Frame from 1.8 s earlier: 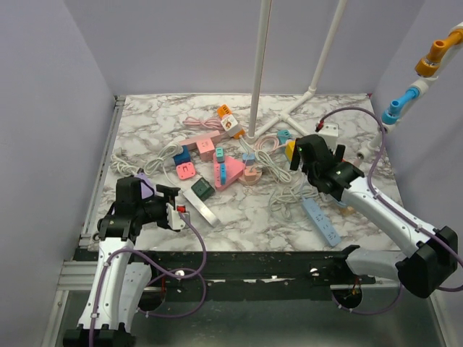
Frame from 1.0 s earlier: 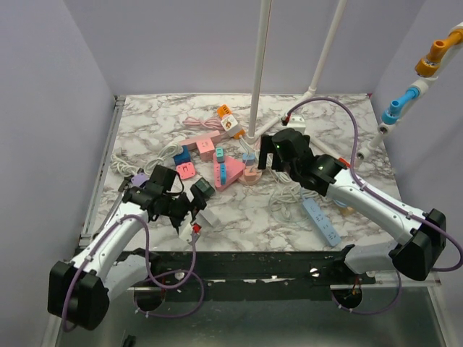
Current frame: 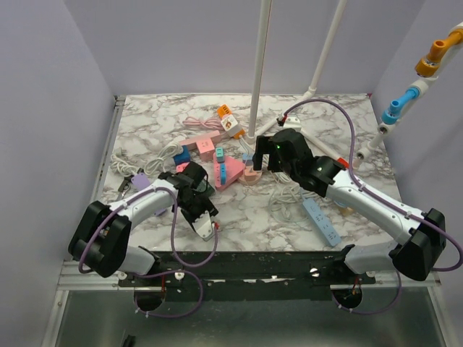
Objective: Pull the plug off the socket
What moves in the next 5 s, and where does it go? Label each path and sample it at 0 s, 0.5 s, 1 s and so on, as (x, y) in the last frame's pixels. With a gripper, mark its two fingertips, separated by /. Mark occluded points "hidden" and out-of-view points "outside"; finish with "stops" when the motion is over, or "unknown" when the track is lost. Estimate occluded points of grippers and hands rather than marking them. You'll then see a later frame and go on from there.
dark green cube plug: (204, 189) (203, 189) (196, 190) (189, 191) (187, 191) (187, 191) (187, 191) (187, 191) (188, 189) (191, 186) (195, 182)
robot's left gripper: (211, 210)/(201, 218) (209, 214)/(203, 219) (205, 214)/(200, 219) (202, 212)/(199, 217) (201, 212)/(198, 217) (201, 212)/(198, 217) (201, 212)/(197, 217) (201, 212)/(197, 217) (202, 211)/(198, 215) (204, 207)/(201, 211) (205, 207)/(201, 212)
robot's right gripper: (254, 158)/(280, 157) (253, 160)/(279, 158) (233, 164)/(256, 162) (191, 193)/(210, 185) (181, 194)/(200, 183) (176, 199)/(193, 187) (173, 197)/(190, 185) (177, 196)/(189, 189) (181, 192)/(193, 186) (185, 188)/(198, 182) (188, 186)/(201, 181)

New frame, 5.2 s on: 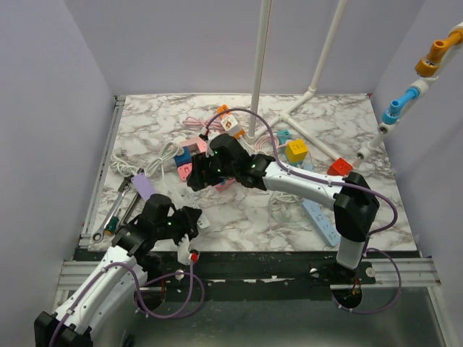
dark green cube plug: (197, 180) hidden (311, 179) (336, 189) (335, 202) (337, 212) (339, 216) (339, 217) (339, 217) hidden hidden
white power strip: (191, 211) hidden (188, 213) (189, 212) (192, 210) (193, 210) (197, 209) (202, 207) stops
robot's left gripper: (201, 212)/(197, 218) (197, 220)/(192, 225) (198, 217)/(193, 222) (198, 215)/(194, 221) (200, 212)/(196, 218) (205, 209)/(201, 215) (209, 204)/(198, 223) (157, 135)/(171, 164) (136, 137)/(159, 153) (157, 137)/(173, 151) (170, 140)/(184, 155)
robot's right gripper: (190, 183)/(203, 177) (219, 165)/(233, 161) (296, 173)/(311, 179) (335, 183)/(345, 197) (333, 177)/(347, 199) (310, 163)/(329, 179) (265, 165)/(289, 173) (232, 169)/(257, 168) (194, 165)/(219, 158) (197, 154)/(222, 150) (204, 149)/(228, 148)

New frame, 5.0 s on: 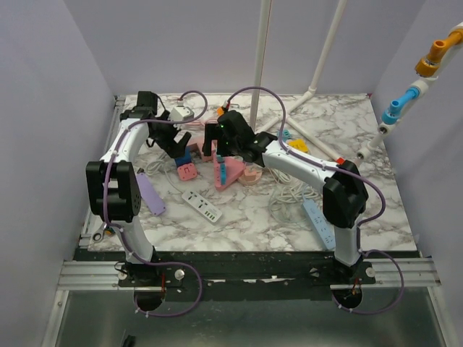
white power strip: (202, 207) (202, 207) (202, 205) (201, 203) (199, 204) (170, 191) (155, 173) (153, 158) (152, 142) hidden (152, 138)
robot's left gripper: (170, 140)/(184, 155) (177, 147)/(182, 152) (177, 147)/(181, 152) (174, 140)/(178, 144) (166, 139)/(170, 144) (132, 130)/(138, 134) (125, 125)/(132, 129) (119, 144)/(134, 149) (122, 141)/(147, 151) (144, 129)/(165, 140) (131, 124)/(154, 132)
robot's right gripper: (204, 149)/(228, 148) (206, 149)/(228, 149) (202, 146)/(223, 148) (190, 146)/(208, 150) (196, 139)/(216, 142) (206, 143)/(227, 145) (211, 143)/(233, 144) (216, 146)/(239, 146) (201, 162)/(226, 157) (186, 140)/(211, 134) (176, 162)/(197, 154)

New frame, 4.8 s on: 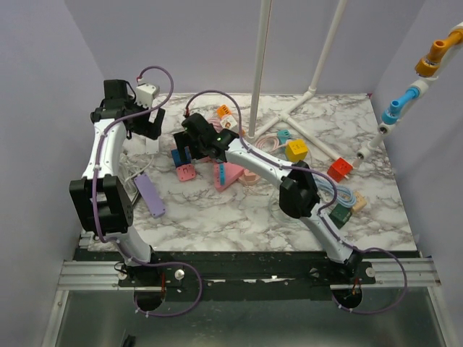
blue cube socket: (181, 156) (179, 156) (178, 158) hidden hidden hidden hidden hidden hidden hidden (203, 209)
flat pink plug adapter: (186, 172) (186, 172) (186, 172) (190, 180) (206, 211) (204, 214) (204, 213) (202, 212) (201, 211) (202, 211) (213, 220)
long pink power strip with pink cube plug: (198, 145) (198, 145) (198, 145) (200, 151) (205, 174) (204, 178) (203, 178) (202, 178) (201, 177) (202, 177) (197, 177)
pink triangular socket: (227, 171) (227, 171) (227, 171) (231, 175) (245, 190) stops
orange power strip with white cube plug: (231, 122) (231, 122) (231, 122) (229, 127) (220, 143) stops
round peach socket: (250, 176) (250, 176) hidden hidden (270, 185) stops
robot's left gripper: (137, 124)/(160, 133) (129, 128)/(153, 135) (126, 134)/(150, 141) (126, 141)/(150, 149) (140, 156)/(161, 166) (167, 175)/(184, 185) (182, 177)/(198, 186) (189, 180)/(200, 187) (191, 181)/(195, 184) stops
robot's right gripper: (182, 158)/(204, 151) (172, 163)/(193, 154) (169, 165)/(189, 157) (173, 168)/(188, 162) (188, 205)/(202, 195) (185, 205)/(198, 195) (185, 205)/(198, 195) (182, 202)/(195, 192) (181, 200)/(195, 190) (183, 200)/(197, 191) (188, 206)/(201, 197)

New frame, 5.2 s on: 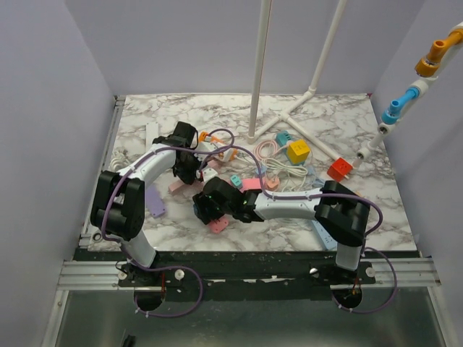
blue cube socket: (203, 209) (205, 211) (206, 206) (187, 178) (188, 186) (188, 192) (187, 195) (186, 194) (186, 185) (185, 169) (182, 162)
flat pink plug adapter: (218, 223) (221, 226) (224, 221) (207, 196) (209, 202) (210, 208) (208, 210) (207, 208) (207, 196) (206, 176) (205, 168)
robot's left gripper: (187, 178)/(191, 183) (182, 170)/(193, 184) (169, 144)/(186, 162) (166, 154)/(180, 188) (182, 180)/(187, 211) (186, 182)/(186, 207) (189, 187)/(186, 205) (189, 189)/(186, 204) (188, 180)/(187, 195) (183, 163)/(187, 176) (181, 159)/(185, 170)
robot's right gripper: (199, 214)/(212, 205) (202, 217)/(215, 207) (203, 211)/(217, 201) (185, 184)/(197, 173) (189, 194)/(199, 182) (186, 199)/(196, 187) (184, 201)/(192, 190) (183, 201)/(192, 189) (191, 193)/(207, 174) (221, 167)/(232, 161) (216, 167)/(218, 166)

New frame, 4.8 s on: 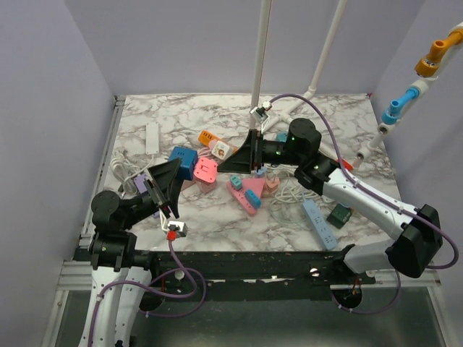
blue cube socket: (183, 163) (182, 160) (181, 158) (188, 163) (188, 162) (182, 156) hidden hidden hidden (137, 153) (132, 151)
flat pink plug adapter: (205, 169) (204, 167) (203, 166) (212, 177) (225, 183) (249, 184) (285, 190) (303, 193) (310, 193) (315, 194) (318, 194)
robot's left gripper: (181, 160)/(185, 171) (180, 158)/(185, 168) (180, 156)/(184, 166) (186, 164)/(186, 170) (186, 162)/(185, 169) (169, 139)/(172, 154) (141, 135)/(152, 148) (131, 146)/(144, 156) (131, 149)/(144, 158) (125, 136)/(148, 150) (121, 122)/(147, 137)
robot's right gripper: (218, 168)/(222, 165) (211, 166)/(212, 167) (200, 171)/(200, 172) (204, 180)/(205, 181) (225, 191)/(225, 192) (243, 170)/(245, 171) (281, 183)/(285, 184) (302, 191)/(306, 193) (312, 189)/(316, 192) (308, 185)/(324, 198) (306, 166)/(326, 181)

